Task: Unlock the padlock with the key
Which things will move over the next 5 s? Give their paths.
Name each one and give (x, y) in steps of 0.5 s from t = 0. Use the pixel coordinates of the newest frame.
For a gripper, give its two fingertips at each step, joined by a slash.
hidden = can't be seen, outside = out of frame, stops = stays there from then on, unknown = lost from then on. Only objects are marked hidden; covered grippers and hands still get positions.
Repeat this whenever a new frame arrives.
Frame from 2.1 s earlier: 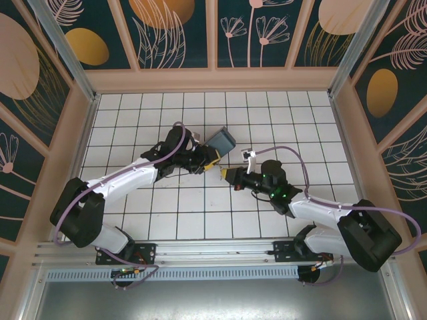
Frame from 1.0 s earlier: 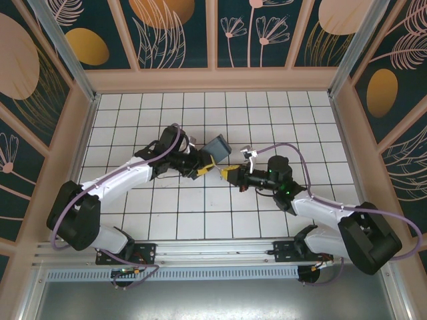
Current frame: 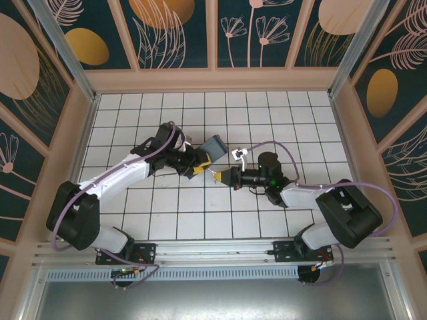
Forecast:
blue Starry Night tin box: (204, 156) (203, 155) (201, 155) (199, 155) (197, 154) (196, 154) (195, 154) (195, 154) (193, 153) stops
small silver keys on ring: (213, 174) (213, 172) (212, 172) (210, 171) (209, 170) (209, 169) (207, 169) (207, 169) (205, 169) stops
small dark padlock: (206, 165) (205, 165) (204, 164) (202, 164) (201, 163) (200, 163) (199, 163) stops
robot's left gripper: (205, 167)/(209, 163) (205, 166)/(209, 162) (204, 166)/(208, 162) (203, 165)/(206, 161) (201, 164)/(205, 160) (200, 164)/(203, 160) (199, 164)/(203, 160) stops
robot's right gripper: (216, 174)/(216, 174) (216, 173)/(216, 172) (215, 172)/(215, 172) (214, 171)/(214, 171) (212, 170)/(212, 170) (212, 170)/(212, 170) (210, 171)/(210, 171) (209, 170)/(209, 170) (206, 169)/(206, 169) stops

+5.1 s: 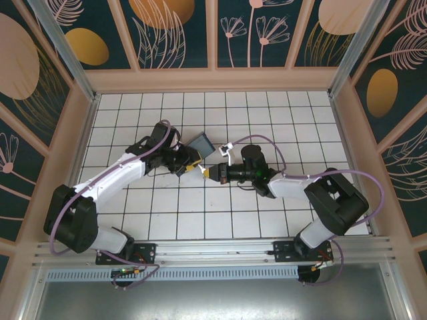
blue Starry Night tin box: (191, 153) (192, 152) (192, 151) (192, 152) (192, 151) (190, 151) (189, 151) (187, 150) (184, 147) (182, 149) (182, 150)
small silver keys on ring: (203, 171) (203, 168) (203, 168) (203, 169) (203, 169) (202, 169) (202, 170) (204, 171) (208, 174) (214, 174) (214, 174)
small dark padlock: (196, 163) (196, 162) (196, 161) (197, 162) (196, 162) (195, 162) (195, 162) (192, 161) (188, 159) (187, 169) (187, 171)
robot's left gripper: (196, 164)/(200, 161) (196, 163)/(200, 160) (196, 163)/(200, 159) (197, 163)/(200, 159) (196, 163)/(200, 159) (196, 162)/(200, 158) (194, 164)/(198, 161) (193, 163)/(197, 159) (187, 160)/(192, 156) (182, 175)/(187, 172) (180, 174)/(193, 169)
robot's right gripper: (205, 172)/(205, 172) (205, 169)/(205, 169) (205, 169)/(205, 169) (205, 171)/(205, 171) (204, 170)/(205, 170) (204, 170)/(204, 170) (203, 171)/(204, 171) (202, 170)/(202, 170) (208, 174)/(208, 174) (217, 176)/(217, 176) (217, 175)/(217, 175)

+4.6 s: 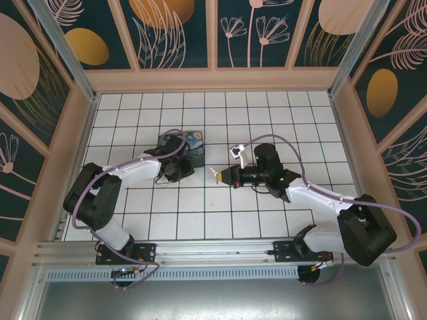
small silver keys on ring: (215, 174) (214, 174) (210, 174) (210, 173) (211, 171) (210, 170) (209, 170) (208, 168) stops
robot's left gripper: (184, 174)/(189, 172) (179, 172)/(193, 168) (201, 161)/(209, 163) (206, 164)/(211, 166) (206, 164)/(209, 166) (207, 165)/(208, 166) (207, 165)/(207, 165) (203, 163)/(203, 163) stops
robot's right gripper: (217, 175)/(217, 175) (217, 176)/(217, 176) (212, 175)/(212, 175) (211, 174)/(211, 174) (213, 170)/(213, 170) (212, 170)/(212, 170) (211, 171)/(213, 171) (209, 173)/(214, 167) (211, 173)/(217, 166) (207, 172)/(212, 166) (206, 169)/(209, 165)

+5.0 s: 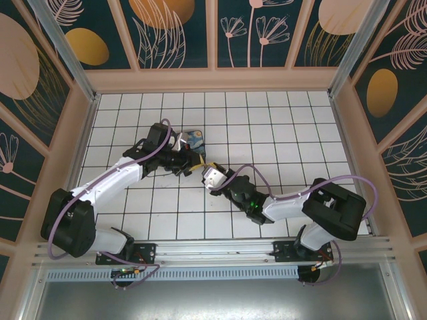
robot's left gripper: (203, 163)/(203, 163) (202, 162)/(204, 160) (194, 160)/(200, 157) (204, 154)/(208, 154) (206, 160)/(208, 161) (208, 162)/(209, 162) (209, 162)/(209, 162) (208, 158)/(208, 158) stops
robot's right gripper: (205, 169)/(209, 165) (207, 165)/(208, 165) (210, 167)/(210, 167) (212, 171)/(212, 171) (213, 171)/(213, 171) (212, 170)/(212, 169) (212, 169)/(212, 168) (218, 160)/(219, 158) (212, 162)/(213, 160) stops

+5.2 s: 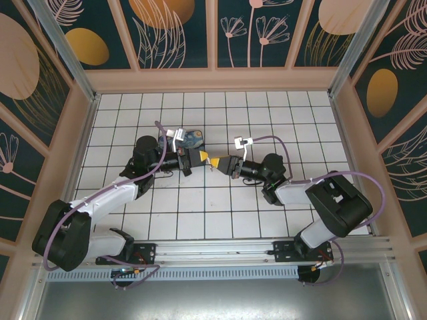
blue Starry Night tin box: (182, 150) (182, 150) (182, 150) (182, 150) (182, 150) (182, 150) (182, 149) (190, 150) (196, 145) (197, 142) (199, 143)
small silver keys on ring: (209, 162) (209, 161) (214, 162) (218, 163) (221, 163) (221, 164) (221, 164) (219, 173) (216, 179) (214, 177) (214, 171)
small dark padlock: (187, 171) (187, 171) hidden hidden hidden hidden hidden hidden (201, 159) stops
robot's left gripper: (207, 155)/(207, 155) (202, 156)/(207, 155) (180, 166)/(195, 163) (175, 184)/(192, 179) (176, 179)/(192, 173) (184, 170)/(197, 165) (184, 170)/(191, 167) (193, 168)/(199, 166) (197, 163)/(202, 160) (202, 159)/(207, 156) (203, 161)/(207, 157)
robot's right gripper: (211, 160)/(211, 160) (211, 159)/(211, 159) (220, 160)/(220, 160) (223, 161)/(223, 161) (222, 162)/(222, 162) (222, 162)/(222, 162) (223, 162)/(223, 162) (221, 172)/(221, 172) (219, 177)/(219, 177) (215, 175)/(215, 175) (216, 168)/(216, 168)

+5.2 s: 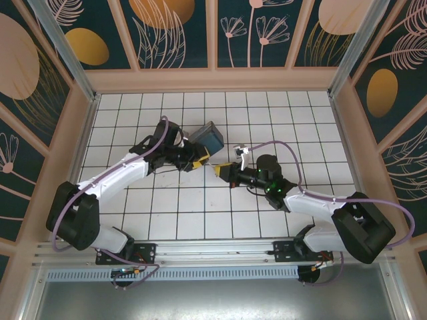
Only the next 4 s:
blue Starry Night tin box: (199, 143) (199, 144) (198, 145) (197, 143) (195, 143) (194, 143) (192, 144) (190, 144) (188, 144)
small silver keys on ring: (214, 169) (213, 168) (211, 167) (211, 168) (209, 167) (207, 166) (205, 166) (203, 167) (202, 168)
small dark padlock: (204, 161) (203, 161) (202, 161) (201, 160) (200, 160) (198, 160) (197, 160) stops
robot's left gripper: (204, 160)/(208, 156) (203, 158)/(207, 154) (203, 161)/(206, 156) (202, 159)/(205, 155) (200, 160)/(204, 155) (200, 159)/(203, 155) (197, 159)/(201, 154) (196, 161)/(200, 156) (194, 161)/(197, 156)
robot's right gripper: (216, 167)/(216, 167) (215, 168)/(215, 167) (213, 165)/(213, 165) (213, 166)/(213, 166) (211, 166)/(212, 166) (210, 165)/(210, 165) (207, 165)/(207, 165) (205, 168)/(205, 168) (203, 168)/(203, 168)

